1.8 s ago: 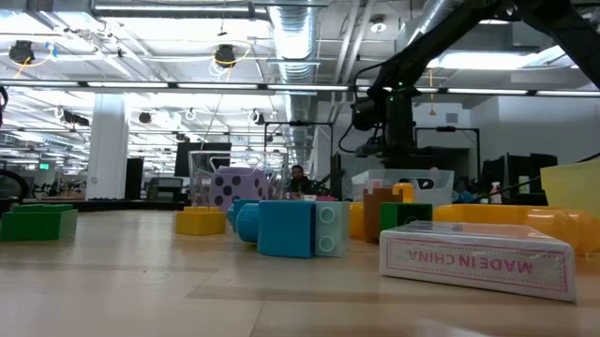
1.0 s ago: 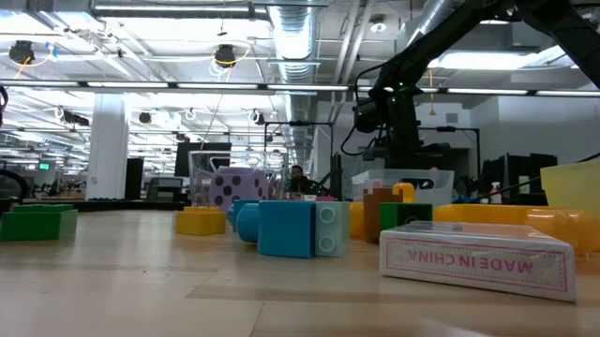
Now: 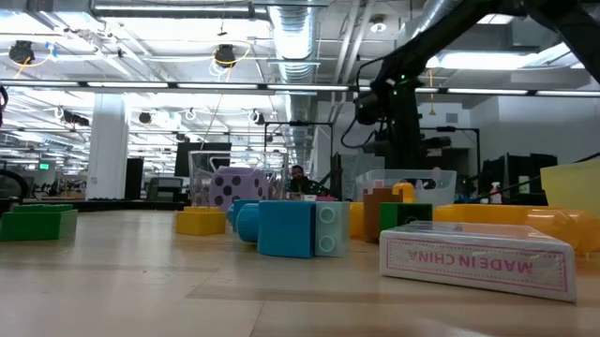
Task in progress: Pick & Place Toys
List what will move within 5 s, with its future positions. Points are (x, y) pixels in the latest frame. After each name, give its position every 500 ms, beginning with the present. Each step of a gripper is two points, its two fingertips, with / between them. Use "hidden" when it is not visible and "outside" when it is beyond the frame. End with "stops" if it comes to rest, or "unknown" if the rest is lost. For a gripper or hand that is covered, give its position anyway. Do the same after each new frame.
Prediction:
robot's right gripper: (411, 184)/(411, 184) (395, 138)/(395, 138) (421, 31)/(421, 31) outside outside outside outside/(459, 18) (424, 41)/(453, 61) (444, 54)/(457, 73) (417, 32)/(402, 60) (389, 113)/(380, 128)

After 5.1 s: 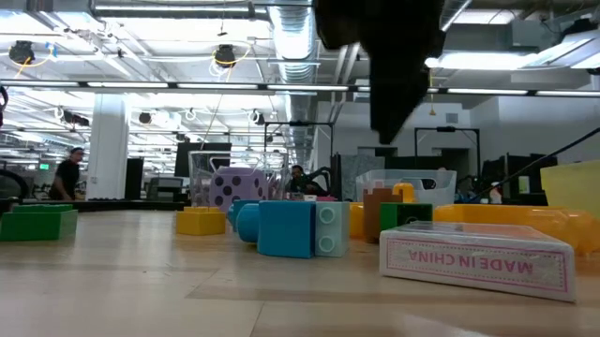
brown toy block: (382, 215) (382, 215) (382, 215) (382, 215) (386, 209) (398, 182) (431, 110) hidden hidden hidden hidden
robot's right gripper: (380, 130)/(386, 143) (352, 142)/(395, 159) (366, 184)/(411, 193) (360, 210)/(404, 216) (372, 215)/(393, 218) (388, 194)/(407, 196) (447, 99)/(462, 105) outside outside outside outside

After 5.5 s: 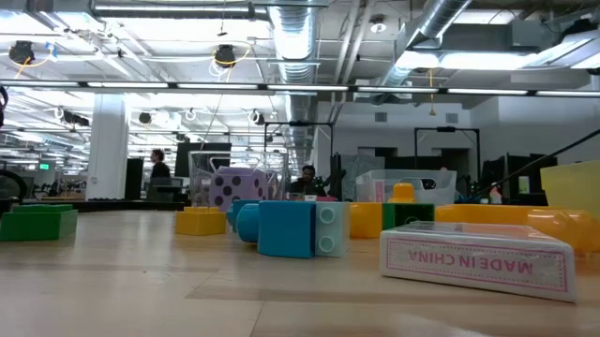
robot's right gripper: outside outside outside outside outside (593, 169)/(593, 169) (581, 198)/(581, 198) (570, 197)/(570, 197) (575, 121)/(575, 121) outside outside

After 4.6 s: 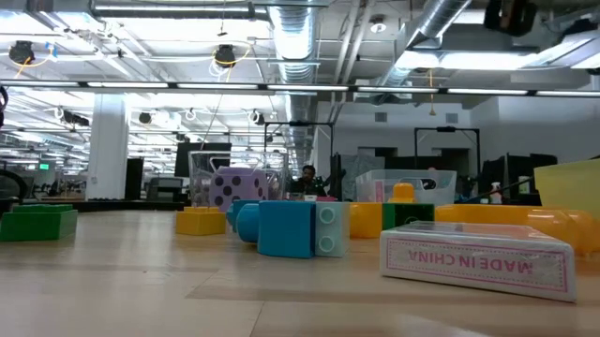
long green toy block: (38, 223) (38, 223) (38, 223) (38, 223) (38, 223) (38, 223) (38, 223) (38, 223) (46, 222) (59, 222) (72, 221)
robot's left gripper: outside outside outside outside (182, 46)/outside (115, 115)/outside (114, 158)/(8, 134) (89, 222)/outside (86, 222)/outside (89, 221)/(16, 224) (106, 220)/(57, 223)
robot's right gripper: outside outside outside outside outside outside outside outside stops

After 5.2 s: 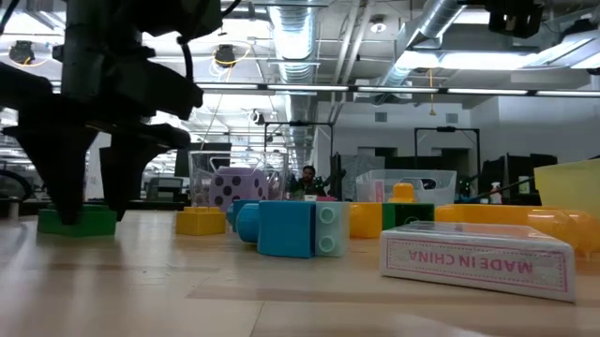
long green toy block: (77, 221) (87, 218) (126, 193) (250, 105) (319, 36) (321, 4) (316, 2) stops
robot's left gripper: (115, 220)/(78, 222) (126, 219)/(101, 220) (161, 195)/(148, 192) (283, 93)/(294, 78) (314, 48)/(321, 30) (308, 15)/outside (305, 14)/outside (308, 9)/outside stops
robot's right gripper: outside/(459, 2) outside/(459, 2) outside/(459, 2) outside/(441, 1) outside/(416, 12) outside outside outside outside/(330, 4) outside outside

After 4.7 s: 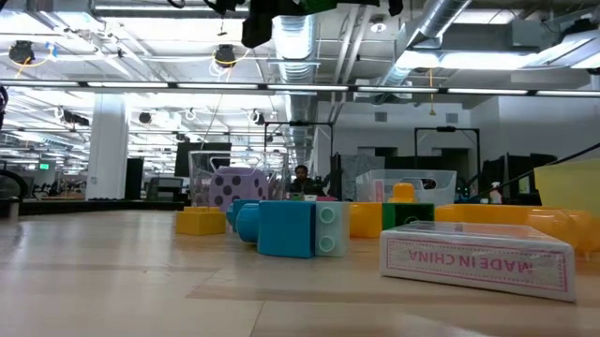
long green toy block: (317, 0) (317, 0) (354, 18) (441, 8) (557, 10) hidden hidden hidden hidden hidden hidden
robot's left gripper: (307, 9)/outside (302, 15)/outside outside outside outside outside outside stops
robot's right gripper: outside outside (355, 8)/(359, 15) outside outside outside outside outside outside outside outside

